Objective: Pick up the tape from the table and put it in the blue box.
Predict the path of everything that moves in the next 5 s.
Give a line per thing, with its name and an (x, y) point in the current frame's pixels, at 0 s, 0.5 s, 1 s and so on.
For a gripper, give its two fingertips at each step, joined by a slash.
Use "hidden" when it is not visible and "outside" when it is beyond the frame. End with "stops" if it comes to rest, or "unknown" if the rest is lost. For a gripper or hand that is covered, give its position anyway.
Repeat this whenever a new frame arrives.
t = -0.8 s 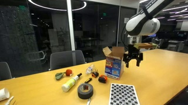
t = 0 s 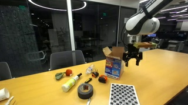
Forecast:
black tape roll: (85, 91) (85, 91) (85, 91) (85, 91) (85, 91) (85, 91) (85, 91) (87, 91) (89, 86) (91, 73) (93, 60)
gripper: (137, 65)/(127, 67) (127, 68)/(116, 68) (105, 73)/(94, 71) (97, 80)/(86, 78) (94, 87)/(83, 86) (93, 90)/(82, 89) (97, 90)/(86, 90) (100, 91)/(91, 91) (97, 91)/(94, 92) (96, 87)/(92, 87) (97, 68)/(93, 68)

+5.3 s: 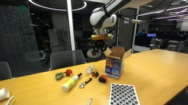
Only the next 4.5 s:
black tape roll: (94, 53) (107, 38) (116, 42) hidden hidden hidden hidden hidden hidden hidden
blue cardboard box: (115, 63) (115, 63) (115, 63) (116, 64) (118, 64) (120, 64) stops
gripper: (102, 56)/(99, 56) (115, 36)/(111, 36) (124, 41)/(121, 41) (127, 52)/(124, 52) (128, 52)/(122, 54) (127, 48)/(119, 50) (121, 35)/(111, 37) (126, 36)/(114, 38) (140, 43)/(128, 46) (146, 48)/(133, 51)

